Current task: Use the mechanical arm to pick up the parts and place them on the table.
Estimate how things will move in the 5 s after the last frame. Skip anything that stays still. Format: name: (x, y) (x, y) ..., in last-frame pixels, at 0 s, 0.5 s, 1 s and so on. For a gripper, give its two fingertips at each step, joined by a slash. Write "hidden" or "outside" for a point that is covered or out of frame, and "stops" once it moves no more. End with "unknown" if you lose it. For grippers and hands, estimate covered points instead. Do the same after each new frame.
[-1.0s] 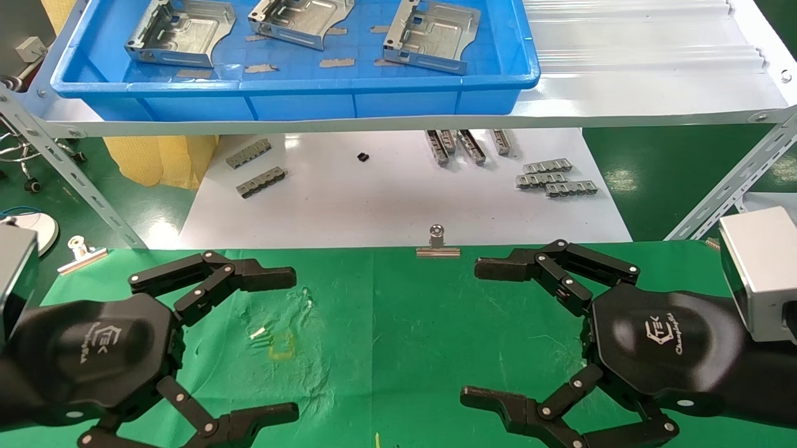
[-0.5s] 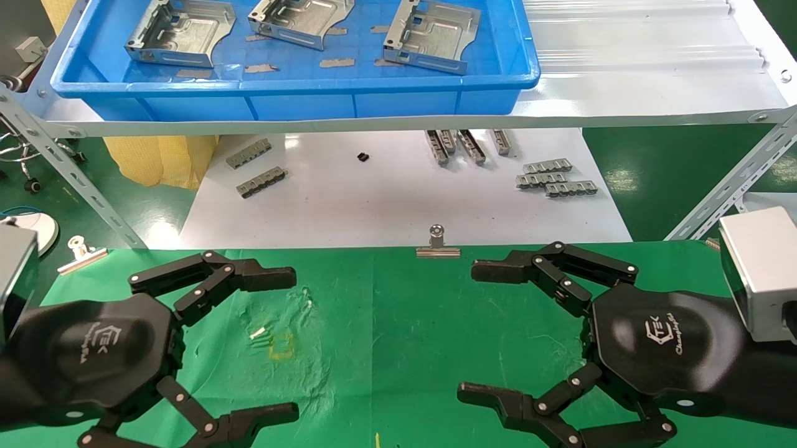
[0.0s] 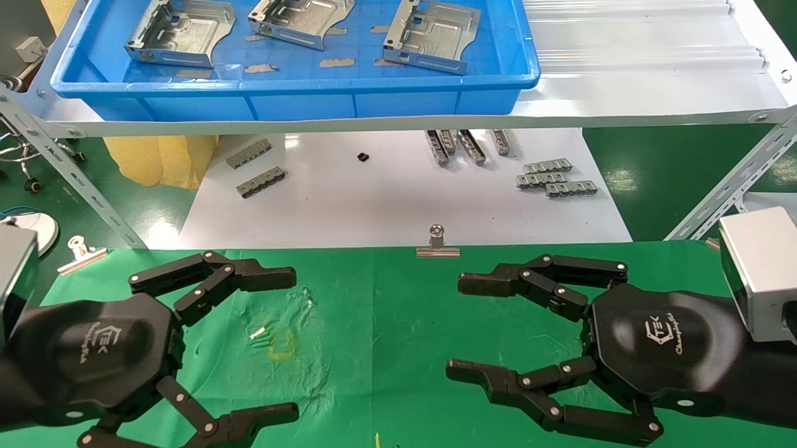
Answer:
stamped silver metal bracket: (303, 15) (303, 15) (303, 15) (303, 15) (303, 15) (303, 15) (303, 15) (307, 18) (305, 7) (316, 24) (320, 94)
robot's left gripper: (292, 393)/(290, 285) (292, 393)/(290, 285) (297, 341)/(290, 241) (307, 67)/(273, 2) outside outside outside outside outside outside (276, 60)/(272, 48)
robot's right gripper: (455, 373)/(460, 283) (447, 341)/(449, 307) (446, 328)/(447, 320) (446, 327)/(447, 320) (446, 327)/(447, 321) (446, 330)/(447, 318) (448, 348)/(451, 301) (458, 380)/(464, 279) (467, 397)/(473, 269) stops

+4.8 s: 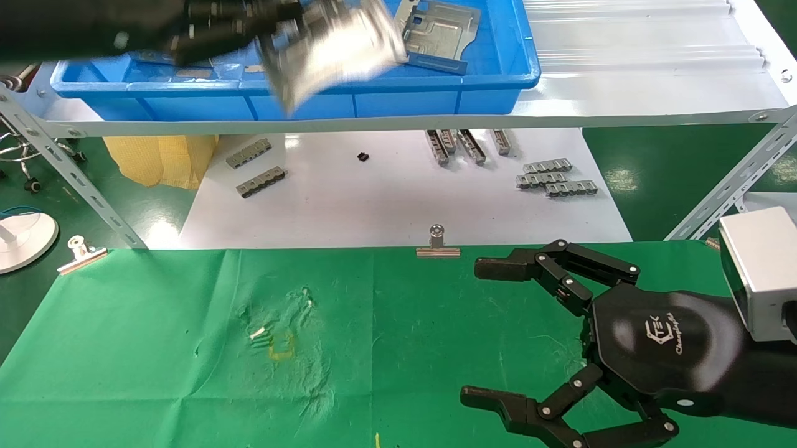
stamped silver metal bracket: (330, 47) (305, 165) (280, 282) (272, 347) (282, 342) stops
robot's left gripper: (287, 7)/outside (268, 180)/(267, 168) (261, 306)/(262, 296) (266, 313)/(266, 304) (275, 312)/(276, 301) (279, 307)/(275, 280) (274, 310)/(262, 266) (281, 308)/(267, 254) (288, 307)/(274, 246) (290, 322)/(279, 248) (291, 351)/(284, 262)

